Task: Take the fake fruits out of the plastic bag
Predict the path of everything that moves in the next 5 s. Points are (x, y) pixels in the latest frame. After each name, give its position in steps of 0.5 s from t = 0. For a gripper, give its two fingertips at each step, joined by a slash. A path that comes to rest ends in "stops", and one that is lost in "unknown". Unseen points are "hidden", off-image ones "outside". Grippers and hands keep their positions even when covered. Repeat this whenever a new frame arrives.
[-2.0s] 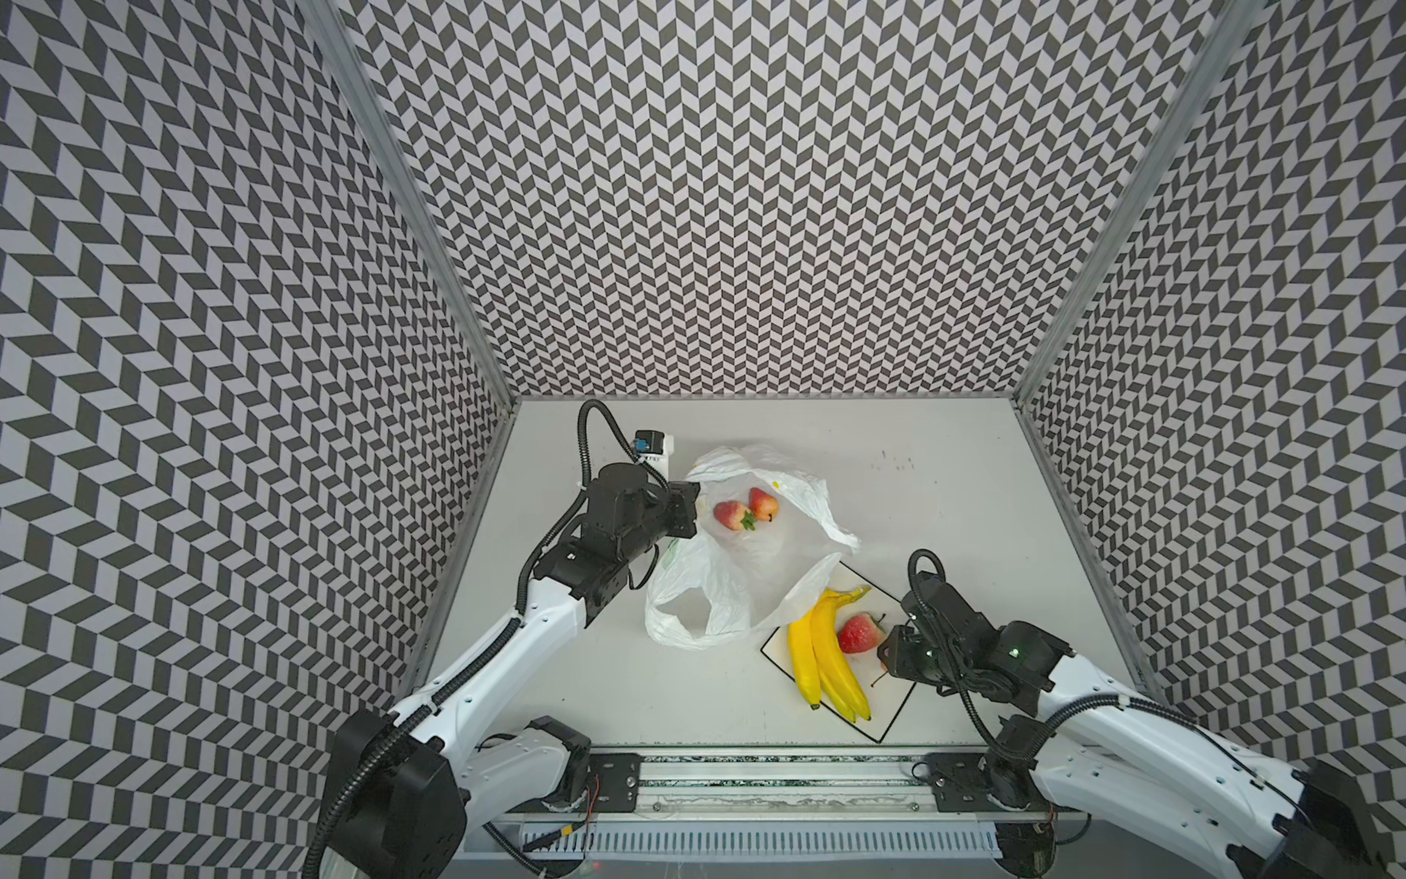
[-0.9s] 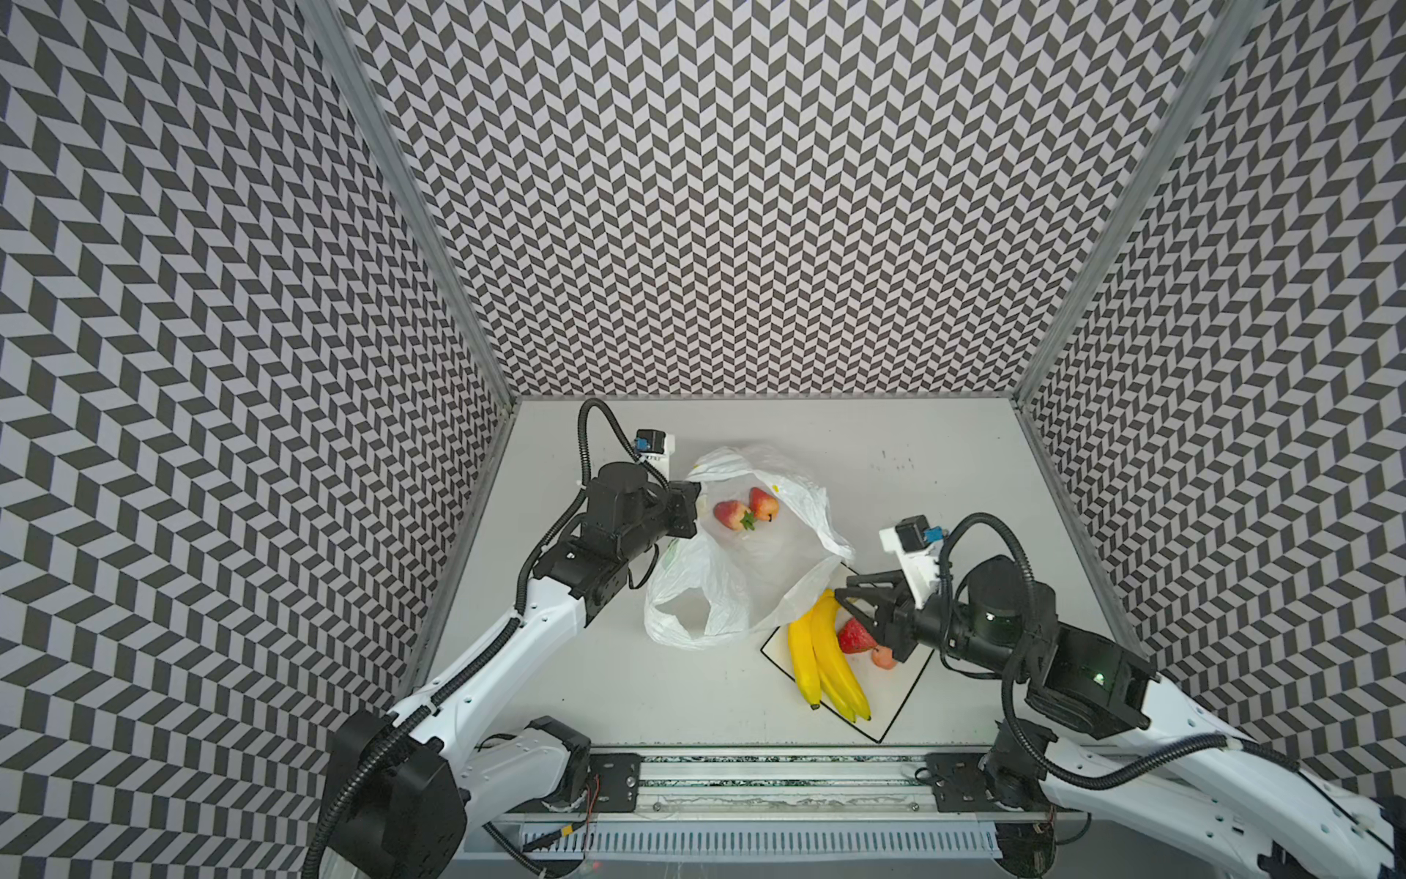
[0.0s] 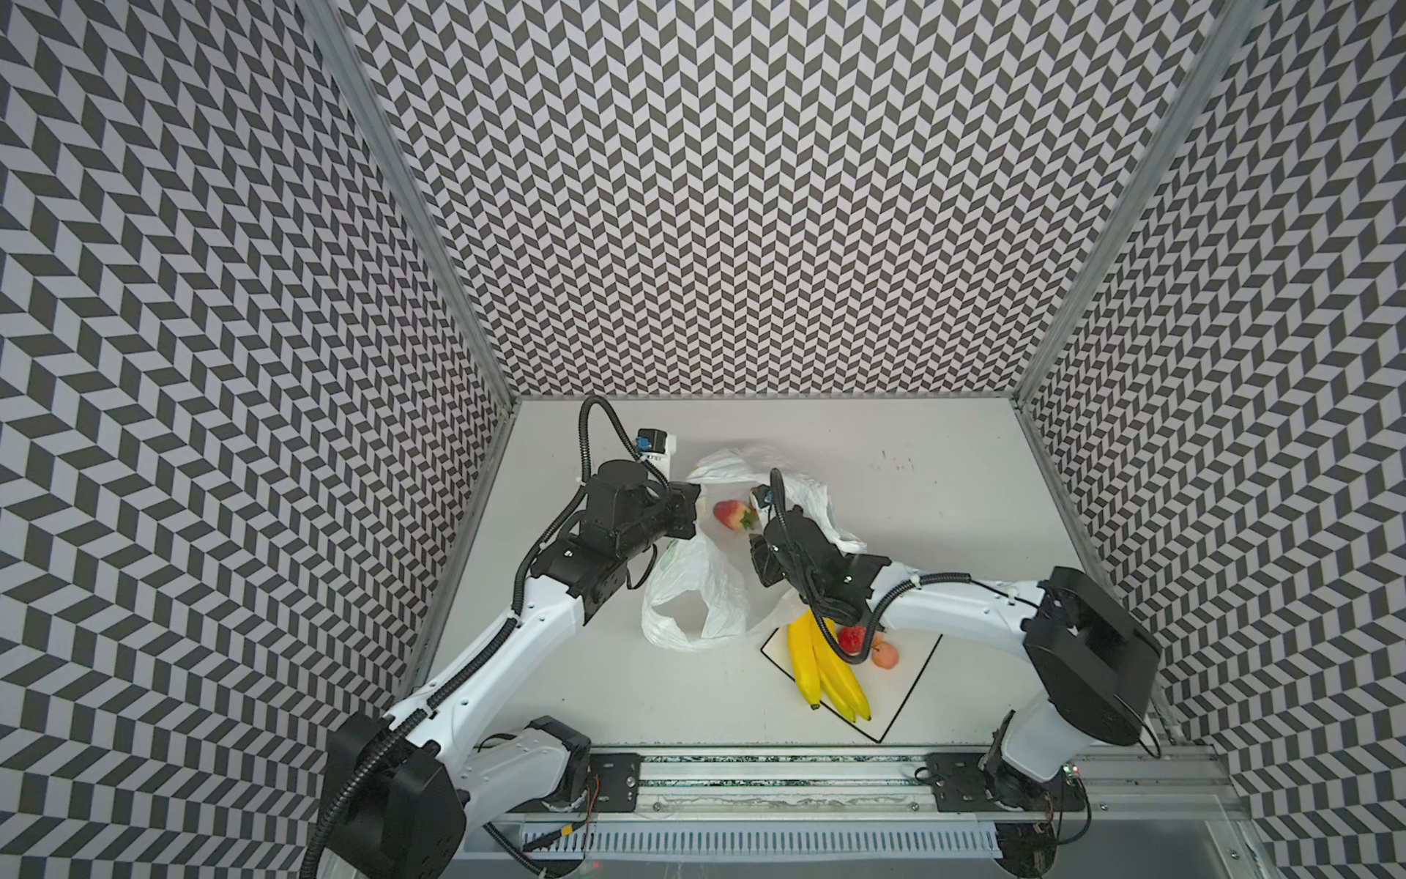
red fake strawberry: (762, 505) (740, 494) hidden hidden hidden (743, 497) (736, 519) (761, 545) (803, 586) (863, 644) (872, 675)
robot's right gripper: (751, 537)/(771, 527) (742, 508)/(773, 511) (731, 482)/(761, 499) (735, 479)/(760, 500) (743, 481)/(757, 493) (750, 476)/(766, 484) (732, 507)/(748, 504) (745, 535)/(757, 519) (797, 589)/(806, 570) (863, 628)/(882, 625) (865, 665)/(887, 663)

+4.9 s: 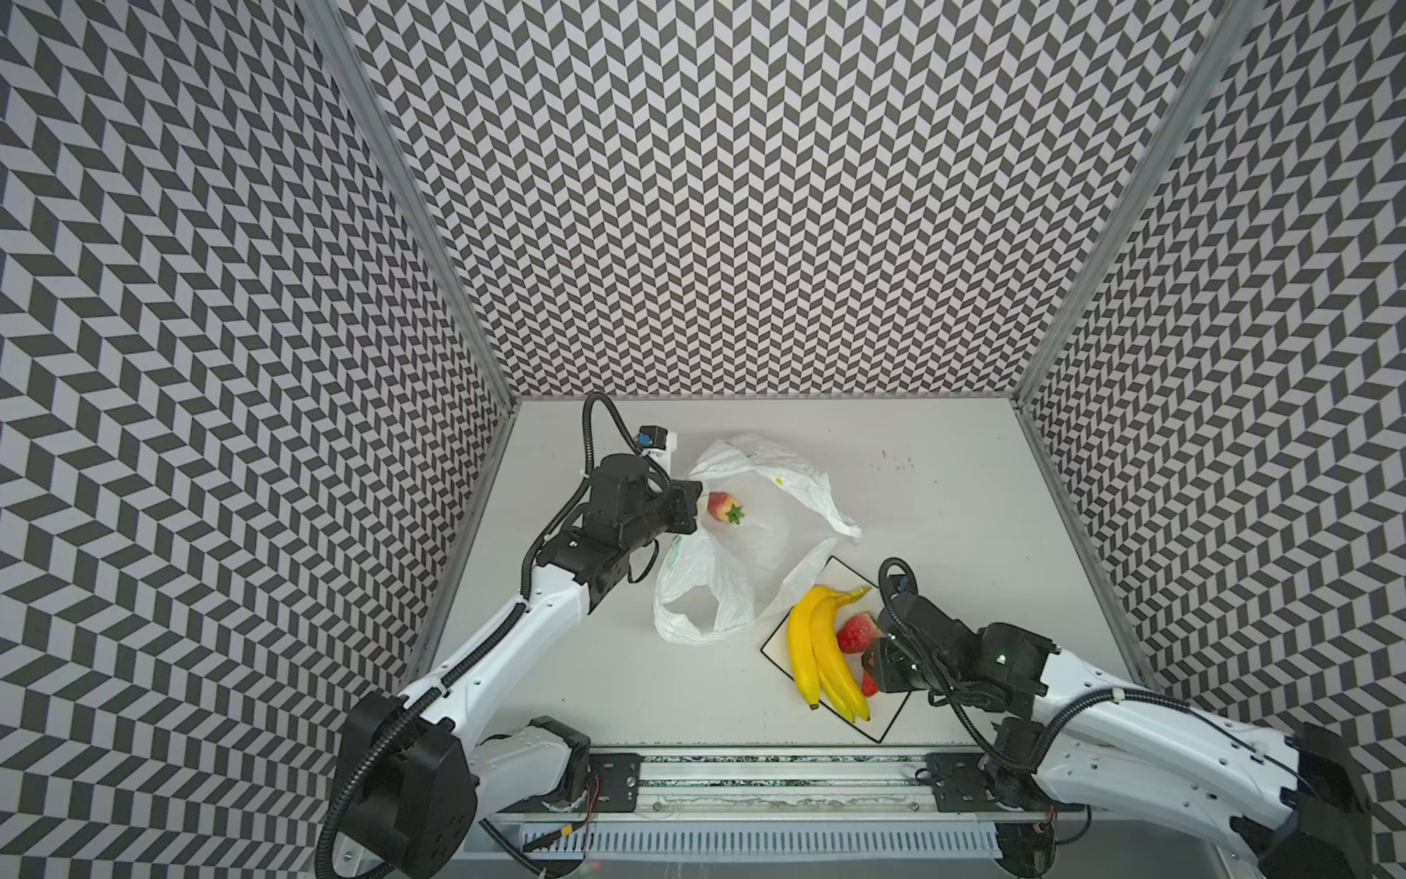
small fake strawberry with green leaves: (725, 508) (725, 508) (725, 508) (723, 506) (705, 507) hidden hidden hidden (694, 508) hidden hidden
robot's left gripper: (701, 486)/(702, 486) (700, 486)/(702, 486) (701, 485)/(702, 485) (699, 485)/(701, 485) (700, 489)/(702, 489) (718, 490)/(719, 490) (737, 480)/(738, 480) (725, 481)/(726, 481) (695, 483)/(696, 483) (673, 483)/(710, 487) (588, 522)/(625, 480)
robot's right gripper: (866, 661)/(888, 659) (852, 663)/(888, 659) (811, 608)/(832, 592) (741, 559)/(759, 543) (730, 529)/(760, 520) (691, 501)/(721, 501) (670, 494)/(698, 495) (696, 497)/(705, 497) (722, 500)/(730, 500) (708, 508)/(728, 507) (703, 507)/(725, 508)

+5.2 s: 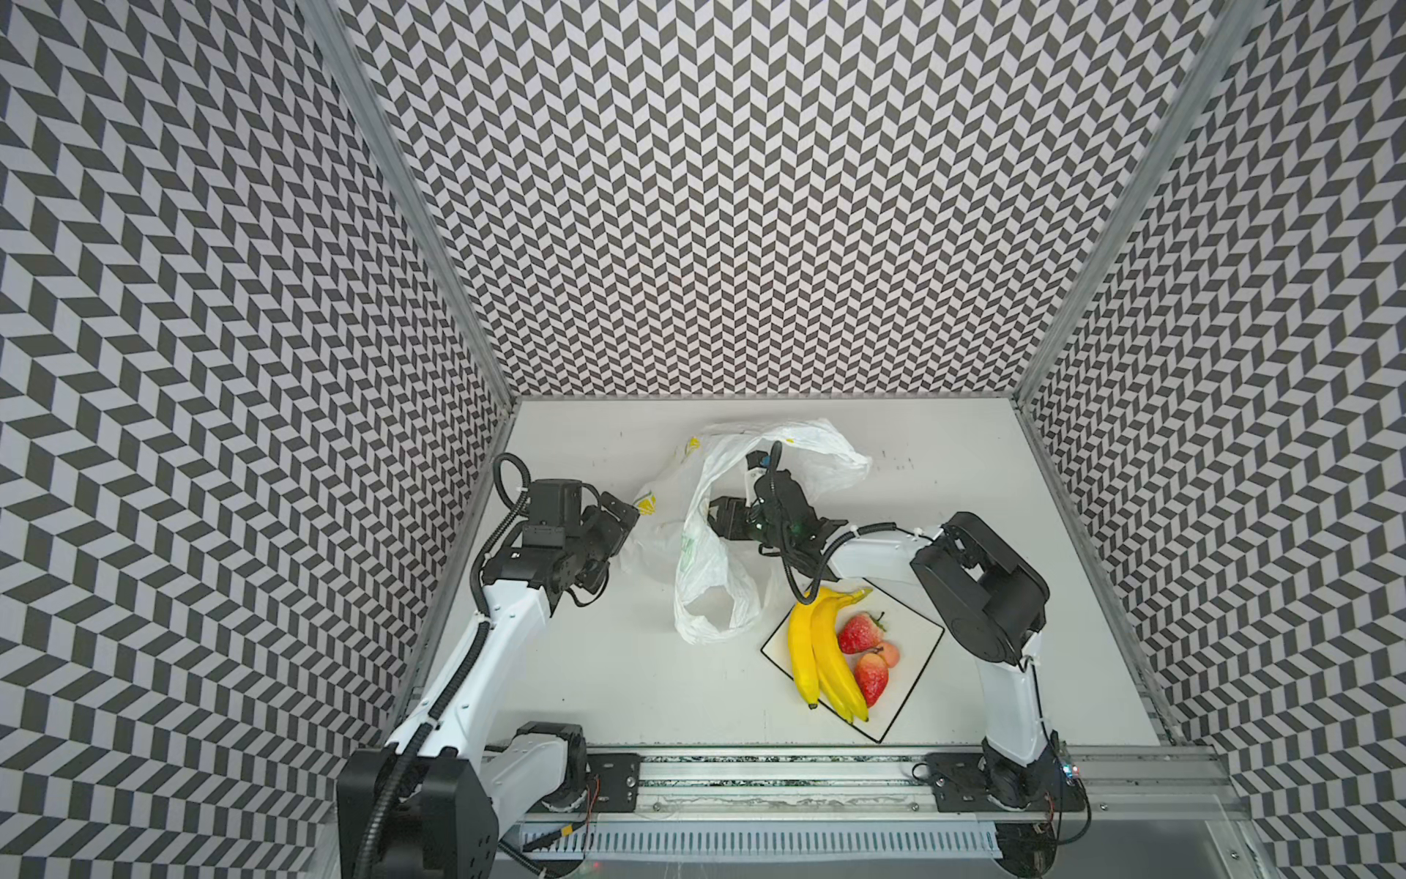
white plastic bag: (732, 514) (746, 506) (747, 505) (732, 511) (734, 514) (734, 520) (720, 521) (716, 521) (715, 517) (707, 498) (705, 480)
small fake strawberry with green leaves: hidden hidden hidden hidden hidden (725, 516) hidden hidden hidden (745, 543) (805, 585)
robot's left gripper: (610, 559)/(637, 510) (647, 535)/(648, 533) (658, 515)/(659, 514) (608, 524)/(641, 496) (669, 511)/(724, 500) (687, 535)/(705, 532) (662, 559)/(664, 559) (662, 562)/(663, 562) (663, 552)/(664, 552) (658, 531)/(659, 530) (657, 516)/(659, 515)
robot's right gripper: (703, 507)/(726, 508) (704, 507)/(729, 508) (717, 499)/(745, 498) (713, 500)/(742, 500) (713, 494)/(743, 501) (714, 488)/(740, 496) (714, 498)/(743, 501) (715, 512)/(733, 512) (716, 511)/(733, 510) (721, 543)/(735, 533) (819, 599)/(835, 592)

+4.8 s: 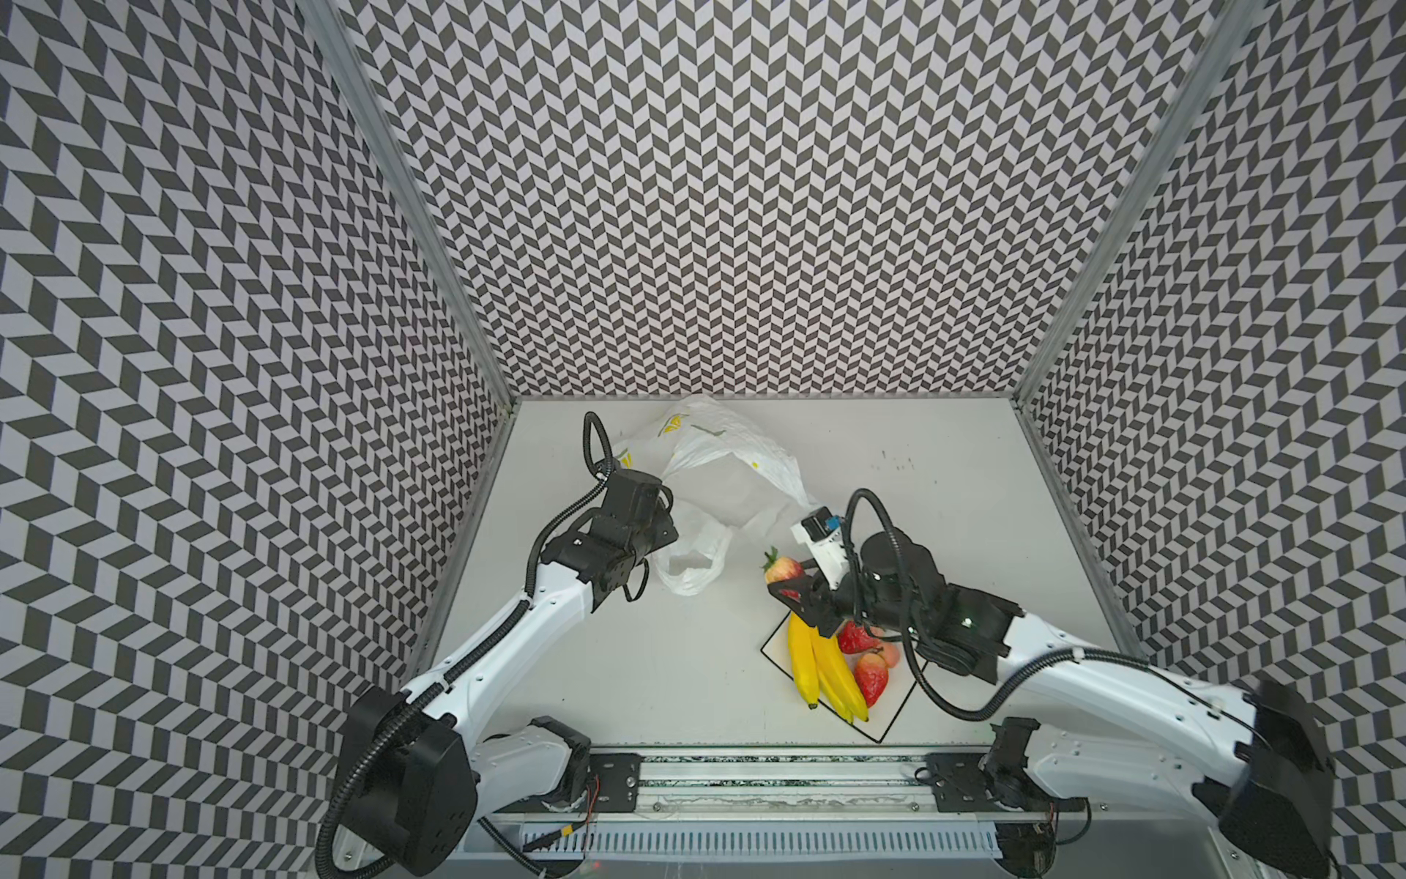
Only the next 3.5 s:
small fake strawberry with green leaves: (782, 574) (840, 603) (857, 633) (857, 642) stops
robot's left gripper: (654, 519)/(655, 519) (663, 512)/(664, 512) (667, 508)/(669, 507) (667, 500)/(673, 498) (634, 493)/(685, 476) (506, 519)/(563, 487) (555, 526)/(610, 517) unknown
robot's right gripper: (772, 585)/(785, 572) (853, 606)/(871, 604) (844, 628)/(868, 625) (849, 592)/(884, 589) (903, 511)/(941, 523) (969, 508)/(1006, 522) (931, 505)/(986, 511) unknown

